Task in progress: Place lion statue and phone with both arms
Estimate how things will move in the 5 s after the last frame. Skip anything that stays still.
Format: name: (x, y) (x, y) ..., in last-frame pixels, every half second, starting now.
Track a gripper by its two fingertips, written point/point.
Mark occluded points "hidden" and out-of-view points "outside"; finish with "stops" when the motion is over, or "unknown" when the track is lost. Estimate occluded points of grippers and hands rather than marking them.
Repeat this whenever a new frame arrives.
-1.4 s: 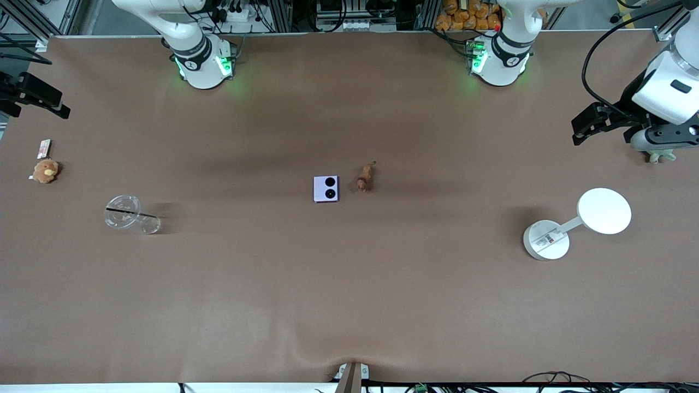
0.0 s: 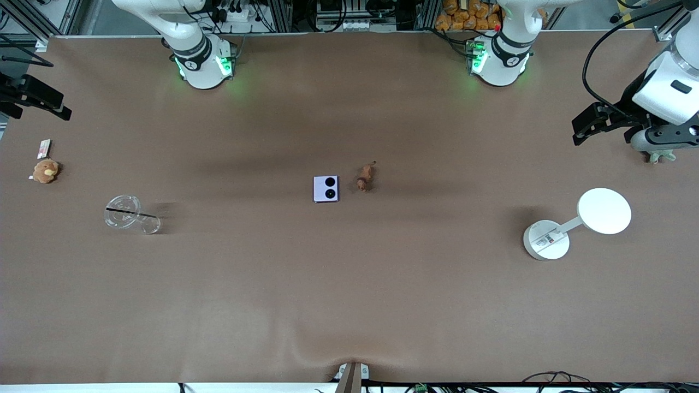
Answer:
robot's left gripper: (577, 143)/(624, 140) (576, 143)/(623, 141) (572, 143)/(619, 141) (544, 145)/(590, 146) (481, 151)/(524, 152) (424, 162)/(463, 160) (380, 166)/(415, 168) (344, 169)/(376, 170) (339, 179)/(367, 177) (343, 180)/(366, 179) (354, 181)/(366, 181)

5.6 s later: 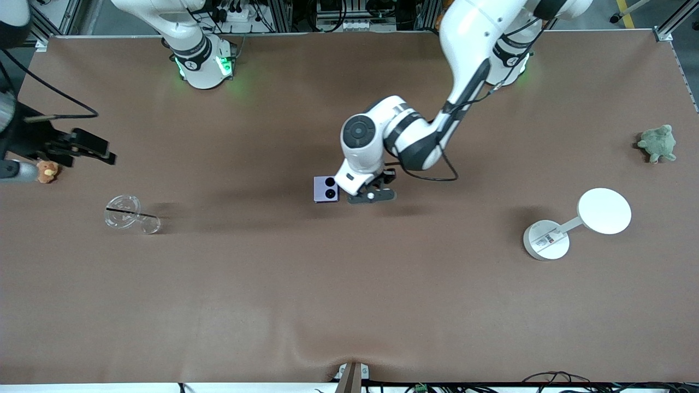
brown lion statue: hidden hidden hidden (501, 201) (508, 209) (511, 213) hidden hidden hidden (511, 221) (511, 221)
robot's left gripper: (367, 187)/(378, 185) (411, 204)/(424, 202) (460, 215)/(472, 212) (493, 217)/(505, 214) (502, 221)/(513, 220) (498, 224)/(510, 224) (505, 226)/(516, 226) (504, 227)/(518, 226) (499, 228)/(530, 227) (507, 222)/(542, 221) (512, 213)/(552, 213)
robot's right gripper: (73, 162)/(113, 160) (141, 199)/(179, 191) (217, 206)/(252, 193) (263, 195)/(294, 182) (283, 198)/(315, 191) (306, 189)/(336, 186) (314, 192)/(342, 186) (311, 194)/(337, 188) stops

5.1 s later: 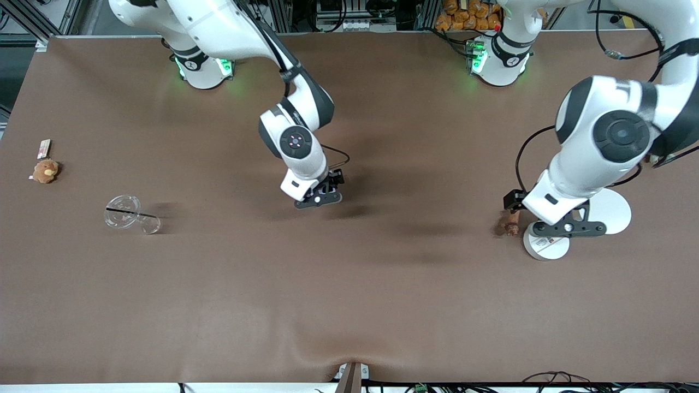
lavender flip phone: hidden (268, 196) (198, 209) (165, 222) (170, 234) (180, 234) stops
robot's left gripper: (514, 211)/(553, 211) (527, 200)/(571, 198) (548, 172)/(595, 169) (565, 160)/(613, 156) (574, 144)/(623, 139) (582, 140)/(631, 136) stops
robot's right gripper: (310, 190)/(334, 185) (256, 199)/(283, 197) (184, 205)/(209, 210) (149, 225)/(174, 229) (159, 236)/(182, 237) (161, 233)/(188, 235) (147, 244)/(175, 246) (125, 252)/(159, 251) (78, 204)/(116, 201) (48, 161)/(90, 157) (56, 152)/(97, 149)

